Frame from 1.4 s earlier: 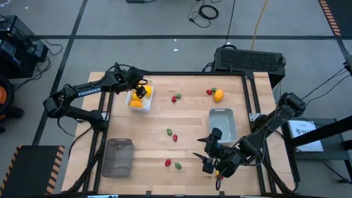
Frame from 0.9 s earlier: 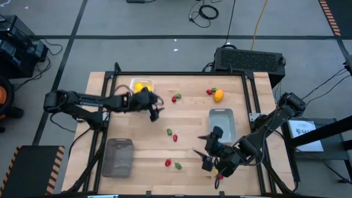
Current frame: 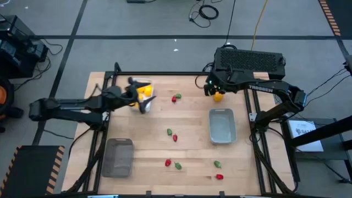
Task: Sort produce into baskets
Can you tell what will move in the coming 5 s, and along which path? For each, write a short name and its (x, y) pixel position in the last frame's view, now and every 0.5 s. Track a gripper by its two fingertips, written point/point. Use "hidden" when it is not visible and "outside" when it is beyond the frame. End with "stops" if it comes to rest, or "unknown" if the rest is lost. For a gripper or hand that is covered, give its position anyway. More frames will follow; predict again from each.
orange mango: (218, 95) (218, 96) (218, 97) (219, 98) (219, 98) (219, 98) (200, 88) (174, 80) (146, 86) (143, 87) (143, 90)
robot's left gripper: (151, 83)/(156, 96) (127, 81)/(133, 92) (125, 80)/(131, 92) (125, 79)/(131, 91) (125, 79)/(131, 91) (128, 80)/(134, 92) (129, 78)/(137, 90) (130, 75)/(139, 85) (128, 72)/(137, 81) stops
robot's right gripper: (213, 90)/(222, 89) (216, 92)/(225, 92) (215, 93)/(224, 94) (216, 95)/(225, 96) (216, 96)/(224, 96) (215, 97)/(222, 97) (203, 88)/(210, 87) (171, 82)/(176, 80) (145, 88)/(150, 83) (140, 88)/(145, 84) (139, 90)/(146, 85)

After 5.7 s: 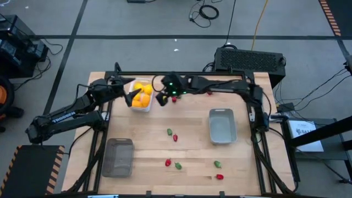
green pepper: (169, 132) (169, 132) (169, 132) (169, 132) (169, 132) (169, 132) (169, 132) (169, 133) hidden (156, 137) (138, 146)
robot's left gripper: (136, 79)/(141, 89) (150, 97)/(151, 108) (157, 114)/(158, 126) (162, 125)/(164, 137) (170, 124)/(171, 136) (171, 126)/(171, 137) (174, 128)/(173, 140) (173, 130)/(173, 139) (170, 130)/(169, 136) (166, 131)/(166, 136) (136, 146)/(134, 152)
robot's right gripper: (157, 97)/(164, 91) (188, 106)/(197, 98) (181, 128)/(187, 116) (177, 139)/(179, 126) stops

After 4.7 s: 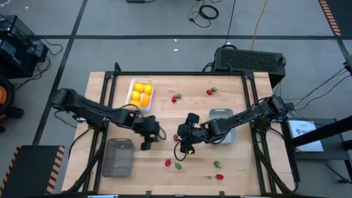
green pepper: (156, 137) (126, 151) (125, 152) hidden hidden hidden (128, 146) stops
robot's left gripper: (159, 136)/(158, 141) (125, 149)/(124, 155) (123, 149)/(123, 156) (129, 152)/(127, 161) (157, 160)/(153, 169) (175, 157)/(171, 166) (180, 163)/(176, 171) (182, 163)/(177, 170) (182, 164)/(178, 170) (178, 163)/(177, 166) (151, 150)/(149, 154)

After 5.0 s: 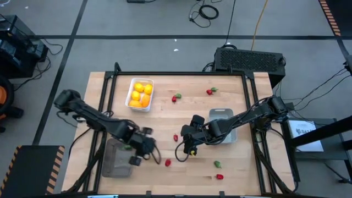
robot's left gripper: (151, 150)/(149, 154) (119, 146)/(119, 150) (117, 144)/(117, 150) (129, 140)/(128, 149) (150, 119)/(150, 127) (145, 102)/(147, 110) stops
robot's right gripper: (183, 140)/(187, 129) (183, 141)/(186, 129) (182, 141)/(186, 129) (182, 141)/(186, 129) (180, 126)/(185, 115) (182, 100)/(186, 90) (179, 93)/(182, 84) (177, 97)/(179, 89) (178, 97)/(180, 90) (181, 96)/(182, 92) (181, 96)/(182, 95)

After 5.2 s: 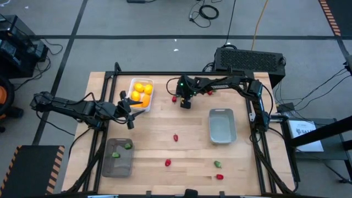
robot's left gripper: (143, 103)/(145, 110) (153, 98)/(155, 105) (174, 89)/(175, 95) (177, 88)/(179, 94) (176, 90)/(178, 95) (177, 90)/(177, 93) (163, 100)/(164, 103) (143, 125)/(143, 128) (122, 142)/(123, 145) (118, 145)/(118, 151) (143, 150)/(141, 158)
robot's right gripper: (182, 95)/(182, 95) (186, 101)/(186, 101) (191, 125)/(191, 125) (194, 127)/(194, 127) (192, 124)/(192, 124) (192, 123)/(192, 123) (192, 123)/(192, 123) (191, 128)/(191, 128) (192, 133)/(192, 133) (191, 131)/(191, 131) (192, 144)/(192, 144)

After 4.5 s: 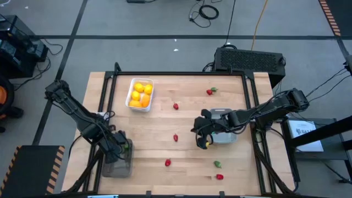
green pepper: (217, 164) hidden hidden (217, 164) (217, 164) (218, 163) (218, 162) hidden (236, 182) hidden hidden
robot's left gripper: (118, 145)/(118, 151) (143, 150)/(141, 158) (174, 160)/(169, 168) (204, 162)/(199, 168) (221, 163)/(216, 169) (221, 159)/(217, 165) (220, 159)/(216, 165) (218, 158)/(215, 163) (217, 158)/(214, 163) (196, 142)/(194, 147) (171, 124)/(169, 130)
robot's right gripper: (191, 131)/(191, 131) (192, 144)/(192, 144) (198, 157)/(198, 157) (206, 150)/(206, 150) (208, 150)/(208, 150) (208, 148)/(208, 148) (205, 146)/(205, 146) (205, 146)/(205, 146) (205, 146)/(205, 146) (210, 150)/(210, 150) (225, 168)/(225, 168)

